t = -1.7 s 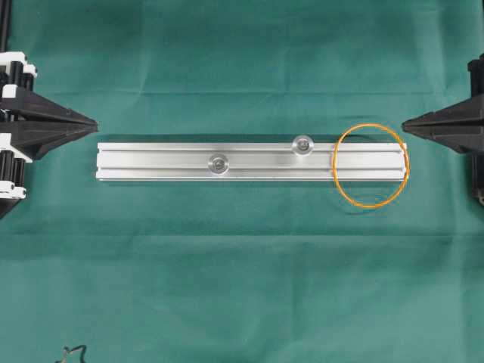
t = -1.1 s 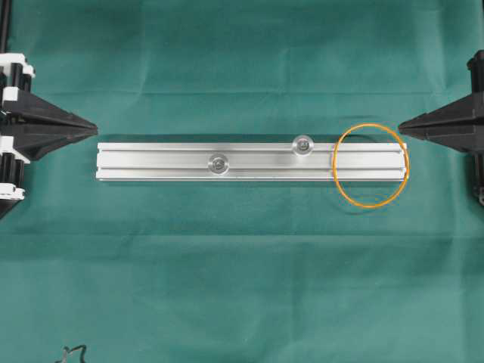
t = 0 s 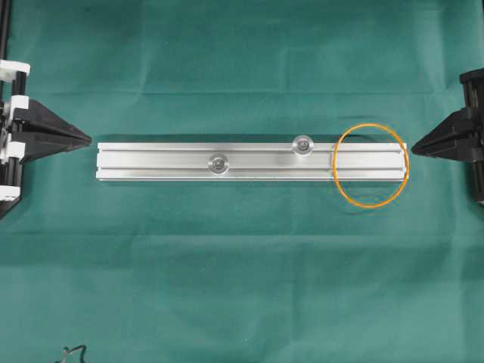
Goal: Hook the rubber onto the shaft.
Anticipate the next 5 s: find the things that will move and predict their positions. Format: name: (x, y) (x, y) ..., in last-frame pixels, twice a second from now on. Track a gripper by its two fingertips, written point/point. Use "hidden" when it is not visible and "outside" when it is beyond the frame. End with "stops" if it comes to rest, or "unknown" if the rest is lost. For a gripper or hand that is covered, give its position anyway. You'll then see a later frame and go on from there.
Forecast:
robot's right gripper: (414, 155)/(414, 153) (447, 156)/(447, 155) (453, 157)/(453, 155) (456, 157)/(456, 154) (454, 182)/(458, 126) (453, 181)/(457, 125) (419, 181)/(424, 125) (392, 182)/(397, 126) (391, 182)/(396, 126) (384, 192)/(388, 138) (371, 211)/(371, 160)

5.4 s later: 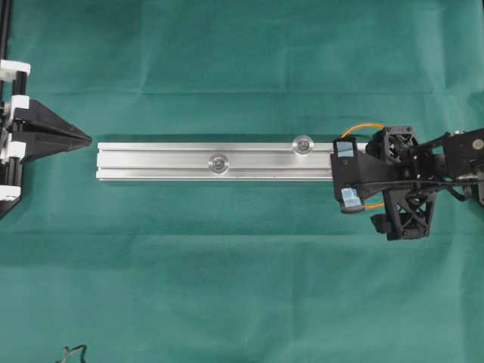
orange rubber band: (371, 166) (371, 166) (371, 166) (371, 165) (371, 163) (367, 162) (368, 163) (374, 154) (378, 148) (359, 149) (317, 148)
robot's right gripper: (368, 224)/(368, 175) (365, 229)/(364, 182) (363, 230)/(363, 183) (362, 229)/(365, 184) (364, 207)/(364, 204) (364, 207)/(364, 204) (369, 204)/(369, 201) (381, 190)/(381, 186) (389, 181)/(389, 177) (370, 182)/(370, 178) (325, 181)/(325, 177)

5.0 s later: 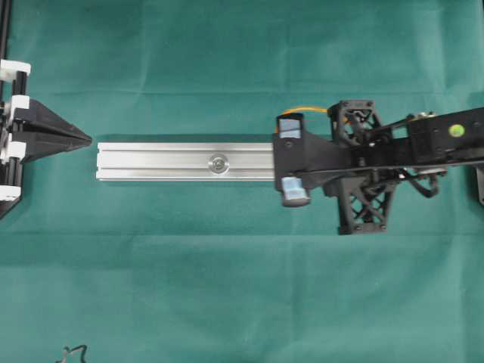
orange rubber band: (315, 147) (309, 146) (306, 145) (307, 153) (306, 155) (306, 158) (303, 164) (297, 175) (301, 182) (306, 189) (309, 194)
robot's right gripper: (323, 180)/(323, 177) (312, 179)/(312, 175) (313, 179)/(313, 175) (315, 185)/(315, 182) (315, 186)/(315, 183) (315, 189)/(315, 185) (313, 194)/(313, 190) (303, 207)/(303, 203) (305, 220)/(305, 216) (308, 232)/(308, 229) (311, 243)/(311, 239)

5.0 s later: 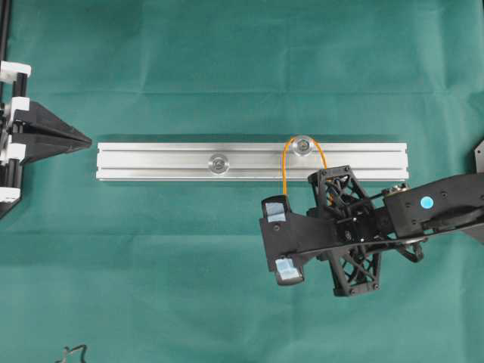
orange rubber band: (309, 194) (307, 194) (299, 193) (290, 190) (282, 185) (280, 180) (277, 176) (269, 170) (263, 163) (261, 161) (260, 160)
robot's right gripper: (311, 243)/(311, 239) (310, 243)/(310, 240) (294, 245)/(295, 242) (274, 244)/(276, 241) (254, 235)/(257, 233) (251, 220)/(254, 219) (248, 217)/(251, 216) (227, 196)/(230, 194) (216, 183)/(219, 182) (209, 180)/(212, 178) (206, 176)/(208, 174)

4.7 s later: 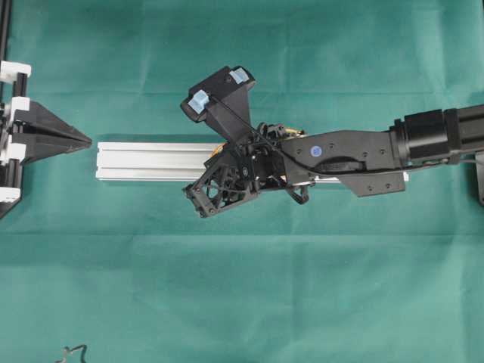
robot's right gripper: (208, 176)/(211, 174) (203, 175)/(206, 173) (200, 172)/(203, 171) (197, 170)/(200, 168) (194, 168)/(197, 167) (194, 170)/(197, 168) (194, 171)/(197, 169) (194, 171)/(196, 170) (196, 176)/(199, 174) (207, 189)/(209, 188) (218, 192)/(221, 191)

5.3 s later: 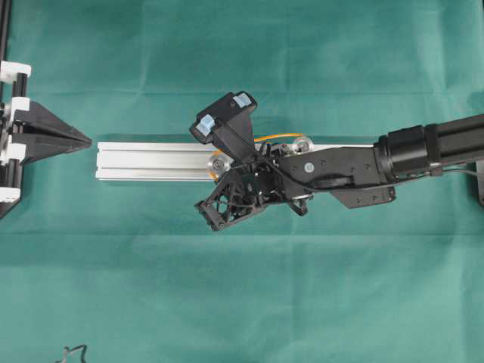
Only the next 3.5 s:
robot's right gripper: (220, 193)/(223, 192) (240, 194)/(242, 192) (243, 194)/(246, 192) (237, 198)/(253, 187) (228, 205)/(261, 181) (234, 198)/(267, 171) (251, 184)/(285, 154) (254, 184)/(286, 151)

